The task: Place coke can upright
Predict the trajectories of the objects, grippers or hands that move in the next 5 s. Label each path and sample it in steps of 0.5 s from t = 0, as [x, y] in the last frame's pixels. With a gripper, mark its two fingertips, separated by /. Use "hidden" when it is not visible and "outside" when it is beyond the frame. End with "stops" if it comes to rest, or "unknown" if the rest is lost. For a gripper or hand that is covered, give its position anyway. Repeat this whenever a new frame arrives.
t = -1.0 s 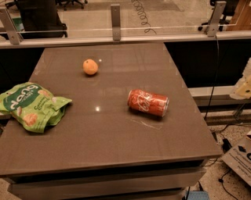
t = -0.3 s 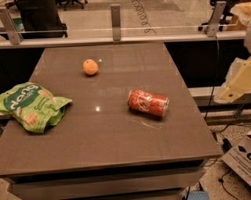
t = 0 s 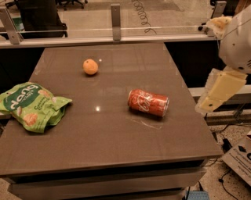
red coke can: [148, 103] [148, 103] [148, 103] [148, 103] [148, 103] [148, 103] [148, 103] [149, 102] [151, 100] [151, 98] [147, 89]
robot gripper: [199, 110]/[207, 24] [179, 120]/[181, 40] [166, 127]/[166, 53] [155, 133]/[156, 66] [146, 134]/[149, 74] [139, 132]/[145, 78] [137, 127]/[144, 79] [137, 120]/[143, 82] [141, 110]/[145, 89] [141, 108]/[144, 86] [136, 98]/[139, 76]

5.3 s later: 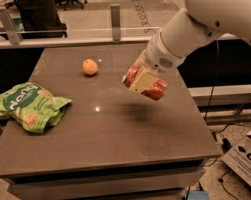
red coke can: [145, 83] [144, 80] [143, 77] [144, 77] [151, 81] [154, 87] [156, 93] [157, 97] stops
robot gripper: [133, 91]/[135, 70] [133, 85]/[137, 64] [133, 80]/[139, 59] [135, 78]/[143, 58] [144, 83]/[152, 64] [146, 90]/[154, 70] [149, 97]/[157, 76] [151, 102]/[158, 80] [151, 102]/[158, 80] [155, 111]/[159, 75] [163, 120]/[165, 68]

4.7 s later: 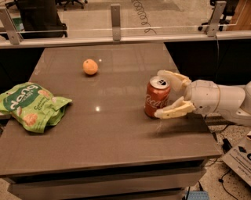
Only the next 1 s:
robot gripper: [156, 114]/[159, 73] [167, 118]/[167, 65] [178, 113]/[176, 58]

